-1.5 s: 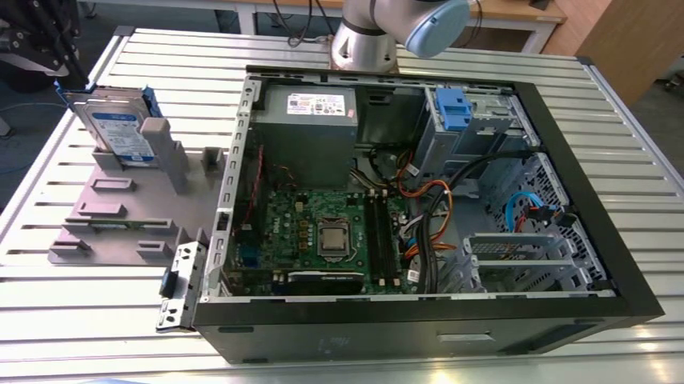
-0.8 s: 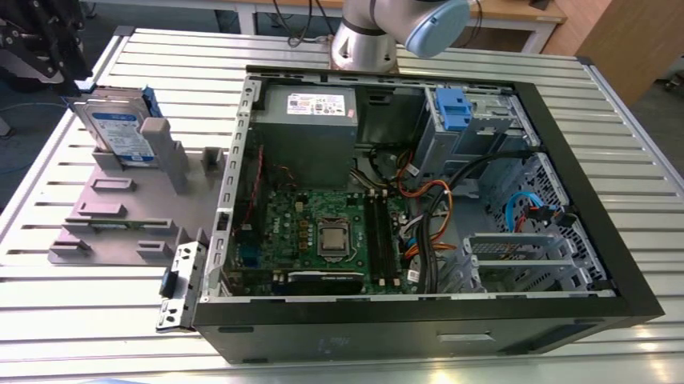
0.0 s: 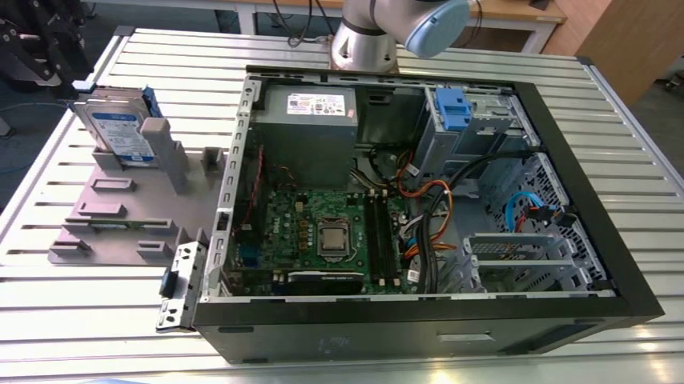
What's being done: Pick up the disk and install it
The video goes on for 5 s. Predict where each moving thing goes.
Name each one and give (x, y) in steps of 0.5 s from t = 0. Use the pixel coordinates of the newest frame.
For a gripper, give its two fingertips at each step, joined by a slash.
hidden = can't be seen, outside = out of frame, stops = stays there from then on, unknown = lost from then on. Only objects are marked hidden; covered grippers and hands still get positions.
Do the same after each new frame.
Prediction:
black robot gripper: (71, 98)/(84, 78) (71, 99)/(86, 76) (72, 99)/(88, 74) (73, 97)/(90, 72) (75, 96)/(93, 70) (80, 96)/(97, 70) stops

